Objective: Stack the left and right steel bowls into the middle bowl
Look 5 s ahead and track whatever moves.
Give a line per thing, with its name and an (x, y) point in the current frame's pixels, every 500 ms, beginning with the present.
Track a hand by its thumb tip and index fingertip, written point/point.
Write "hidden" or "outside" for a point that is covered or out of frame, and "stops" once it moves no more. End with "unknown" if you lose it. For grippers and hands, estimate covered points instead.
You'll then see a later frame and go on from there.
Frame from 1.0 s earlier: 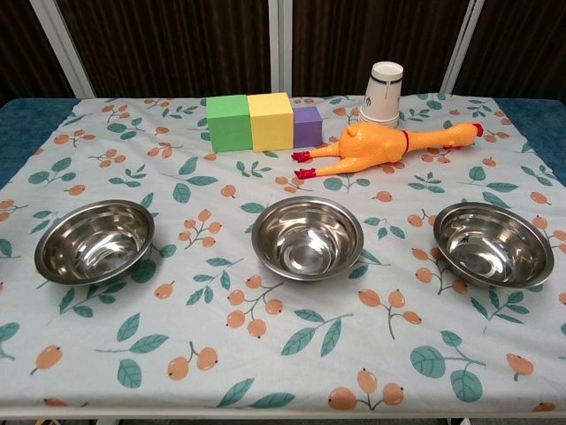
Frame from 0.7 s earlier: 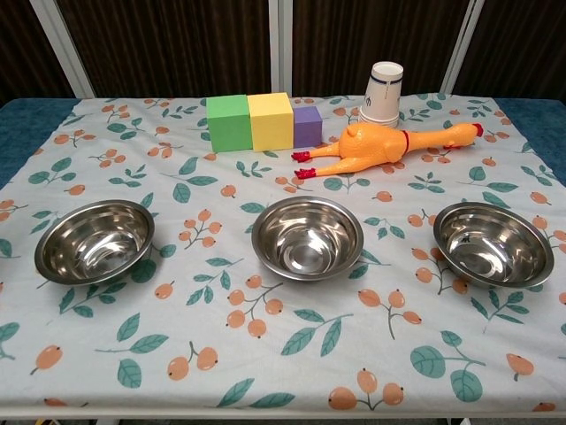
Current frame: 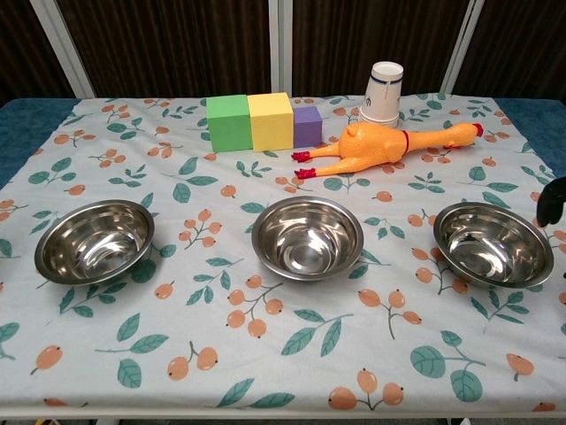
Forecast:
steel bowl: (493, 245) (493, 245) (493, 245) (491, 244) (467, 220) (361, 182) (311, 209) (307, 235) (306, 240) stops
left robot hand: outside outside outside outside outside outside outside outside (0, 292)/(54, 216) (28, 311)/(96, 242) (63, 304)/(112, 260)
right robot hand: (563, 275)/(541, 225) (526, 297)/(501, 251) (497, 299)/(483, 271) (486, 289)/(487, 275) (460, 268)/(467, 252) (366, 232)/(368, 215) (348, 239)/(330, 209) (390, 223)/(334, 157) (446, 118)/(442, 40) (488, 79)/(518, 3) (511, 79)/(551, 0)

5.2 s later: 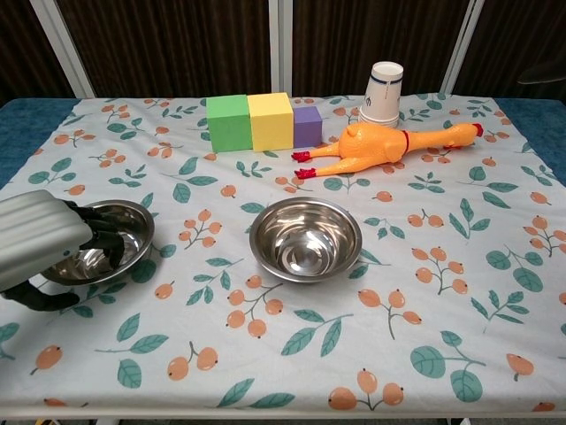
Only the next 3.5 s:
steel bowl: (95, 243) (109, 243) (117, 242) (153, 224) (230, 212) (297, 225) (305, 235) (305, 237)
left robot hand: (77, 298)/(115, 266) (94, 288)/(100, 273) (99, 288)/(94, 277) (134, 271)/(129, 261) (206, 262)/(204, 251) (264, 266)/(285, 243) (237, 233)/(281, 192) (59, 206)/(94, 149)
right robot hand: (519, 80)/(562, 0) (525, 76)/(564, 0) (532, 78)/(564, 2) outside outside outside outside outside

